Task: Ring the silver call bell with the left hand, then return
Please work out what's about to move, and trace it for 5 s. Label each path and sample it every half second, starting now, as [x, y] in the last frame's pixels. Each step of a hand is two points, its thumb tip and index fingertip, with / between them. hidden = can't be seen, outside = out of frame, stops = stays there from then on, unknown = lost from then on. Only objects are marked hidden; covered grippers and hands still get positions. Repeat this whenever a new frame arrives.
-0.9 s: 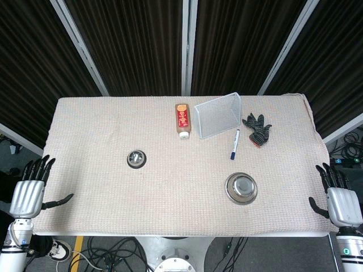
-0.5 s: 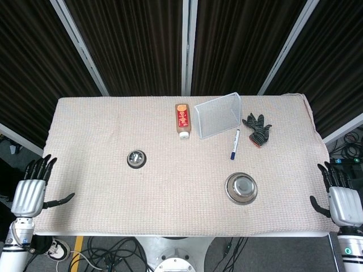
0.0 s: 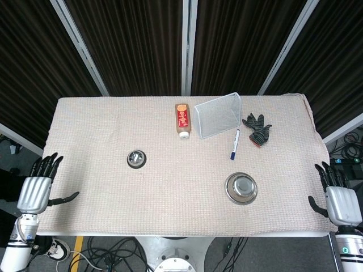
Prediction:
left robot hand: [79, 193]/[62, 156] [106, 187]/[99, 150] [132, 182]/[130, 148] [142, 181]/[141, 148] [151, 180]/[147, 150] [150, 180]/[146, 150] [149, 182]/[145, 153] [150, 182]/[146, 153] [151, 182]/[146, 152] [151, 178]/[145, 148] [129, 173]/[120, 139]
right robot hand: [310, 197]/[316, 164] [311, 197]/[317, 165] [313, 197]/[319, 165] [315, 197]/[321, 165] [316, 197]/[323, 166] [317, 198]/[324, 166] [317, 198]/[324, 167] [318, 198]/[324, 167] [317, 198]/[323, 167] [317, 198]/[323, 167] [314, 198]/[320, 167]

